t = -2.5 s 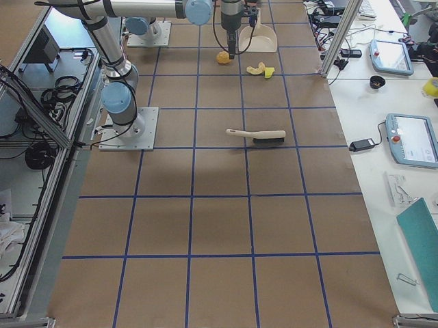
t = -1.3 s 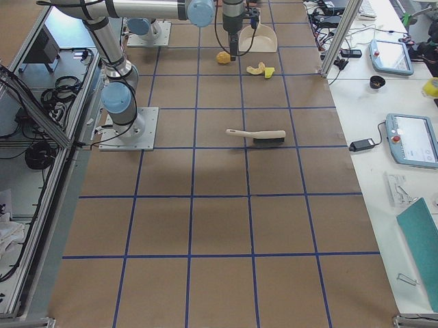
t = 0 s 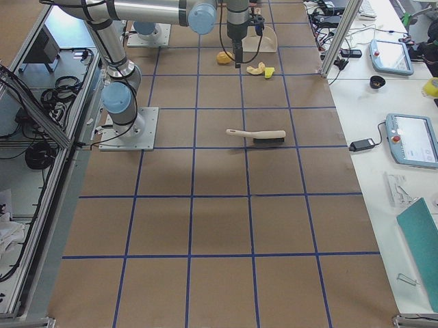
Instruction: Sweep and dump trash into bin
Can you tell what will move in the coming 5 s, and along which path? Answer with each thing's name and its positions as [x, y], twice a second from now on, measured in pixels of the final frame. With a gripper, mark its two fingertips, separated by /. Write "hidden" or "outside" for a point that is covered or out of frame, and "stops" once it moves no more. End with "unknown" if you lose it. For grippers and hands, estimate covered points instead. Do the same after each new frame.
robot's left gripper: outside outside outside outside [253, 4]/[267, 4] [255, 7]/[269, 9] [253, 18]/[266, 19] [252, 21]/[265, 22] [252, 22]/[262, 23] [255, 22]/[260, 22] [260, 21]/[264, 21]
robot's right gripper: [236, 54]/[238, 68] [237, 70]/[240, 85] [232, 93]/[235, 109] [226, 110]/[230, 126] [232, 121]/[235, 136] [237, 127]/[238, 143] [237, 125]/[238, 140] [239, 128]/[239, 140] [235, 129]/[236, 141] stops

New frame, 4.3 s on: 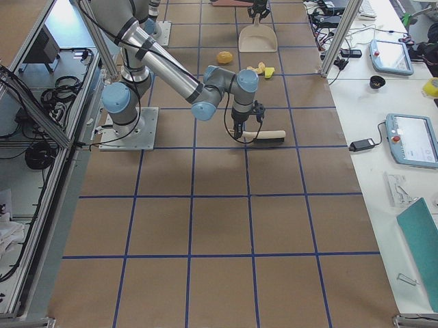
beige hand brush with black bristles: [258, 136] [258, 136] [259, 136] [260, 131] [263, 121] [264, 111] [261, 98] [257, 85] [255, 75] [256, 68] [255, 65]
beige dustpan: [258, 36] [262, 37] [266, 37] [267, 40] [266, 44] [265, 48] [264, 49] [263, 50] [262, 52] [261, 55] [261, 57]
yellow sponge piece: [269, 72] [269, 72] [269, 72] [269, 72] [269, 72] [269, 72] [269, 72] [269, 72] [268, 65] [267, 53] [263, 54]
robot's left gripper: [253, 23]/[259, 24] [258, 21]/[263, 21] [262, 20]/[267, 20] [261, 27]/[266, 28] [260, 29]/[265, 29] [257, 32]/[262, 32] [253, 35]/[258, 35] [253, 35]/[258, 36] [254, 36]/[259, 36] [254, 37]/[259, 38] [256, 41]/[261, 41]
robot's right gripper: [235, 130]/[236, 140] [236, 131]/[237, 139] [236, 131]/[236, 138] [236, 132]/[236, 137] [239, 127]/[240, 131] [243, 110]/[244, 114] [240, 91]/[241, 94] [235, 81]/[235, 84] [236, 72]/[235, 75] [236, 65]/[235, 68] [233, 60]/[232, 63]

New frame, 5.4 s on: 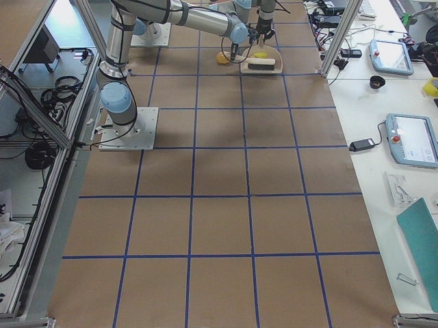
beige hand brush with black bristles: [254, 63] [253, 70] [252, 76] [241, 78] [228, 78] [216, 76] [209, 70] [209, 67] [209, 63] [213, 55] [217, 47]
beige dustpan: [261, 58] [263, 45] [265, 32] [256, 29] [244, 29] [234, 31] [230, 36] [228, 40] [227, 43] [228, 48] [229, 52]
orange bread roll: [224, 57] [224, 57] [224, 57] [224, 57] [224, 57] [224, 57] [224, 57] [224, 58] [224, 58] [230, 52] [235, 45]
pale curved croissant piece: [257, 59] [259, 47] [260, 35] [252, 32] [240, 32] [230, 33] [226, 37] [224, 41] [223, 45] [225, 50] [227, 55]
yellow sponge piece: [259, 55] [260, 43] [261, 31] [253, 28] [241, 27] [232, 28] [228, 33] [226, 37] [225, 41] [226, 45] [228, 50]
robot's left gripper: [258, 44]/[263, 44] [260, 39]/[265, 39] [260, 22]/[265, 23] [251, 8]/[256, 8] [237, 12]/[242, 13] [228, 14]/[233, 14] [223, 20]/[228, 20] [221, 25]/[226, 25] [221, 28]/[226, 28] [222, 29]/[227, 30] [227, 37]/[232, 37]
robot's right gripper: [233, 58]/[232, 61] [235, 63]/[235, 66] [232, 71]/[232, 74] [222, 75]/[222, 78] [205, 77]/[205, 80] [195, 69]/[194, 72] [189, 63]/[188, 66] [187, 62]/[187, 65] [190, 58]/[189, 61] [197, 46]/[196, 49] [197, 41]/[196, 44]

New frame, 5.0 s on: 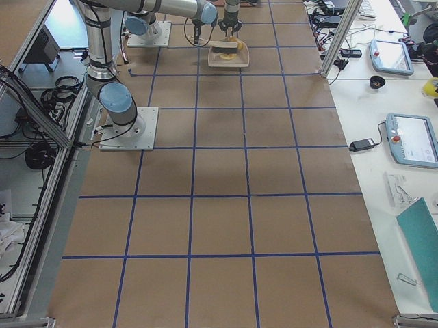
beige hand brush with black bristles: [217, 46] [214, 50] [223, 58] [234, 67] [245, 76] [255, 91] [261, 112] [261, 129] [260, 133] stops
beige dustpan: [229, 52] [231, 50] [236, 36] [241, 20] [247, 4] hidden hidden hidden hidden hidden hidden
robot's left gripper: [227, 37]/[232, 37] [230, 39]/[235, 39] [236, 27]/[241, 28] [240, 8]/[245, 8] outside outside outside outside outside outside outside
robot's right gripper: [197, 41]/[196, 45] [191, 47]/[191, 49] [191, 48]/[191, 50] [206, 58]/[206, 60] [222, 72]/[222, 75] [231, 90]/[231, 93] [239, 110]/[240, 114] [236, 127]/[237, 131] [235, 131]/[236, 135] stops

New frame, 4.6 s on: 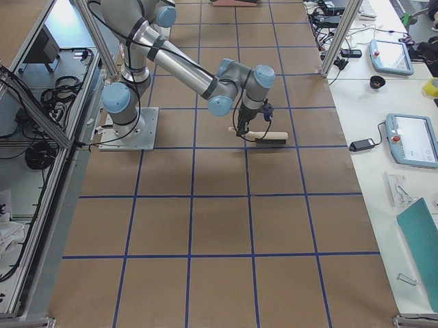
robot's right gripper: [238, 132]/[238, 137] [239, 133]/[239, 137] [240, 134]/[241, 138] [240, 135]/[241, 139] [241, 135]/[241, 139] [241, 135]/[241, 139] [241, 134]/[241, 139] [241, 128]/[243, 142] [244, 123]/[246, 137] [242, 107]/[244, 122] [240, 84]/[242, 100]

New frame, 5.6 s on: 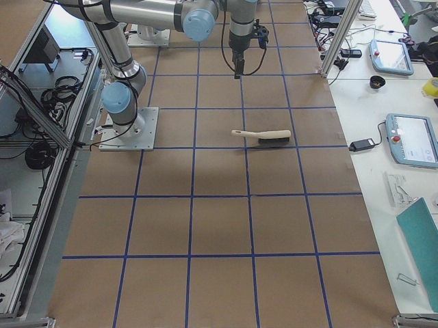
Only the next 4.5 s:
beige dustpan: hidden hidden hidden hidden hidden hidden hidden [253, 2] [259, 7] [266, 12]
robot's left gripper: outside outside outside outside outside outside outside outside outside [263, 1]/[268, 1]
robot's right gripper: [235, 63]/[237, 79] [233, 53]/[235, 68] [232, 51]/[234, 66] [232, 52]/[233, 66] [232, 52]/[233, 66] [232, 51]/[232, 65] [231, 48]/[231, 62] stops

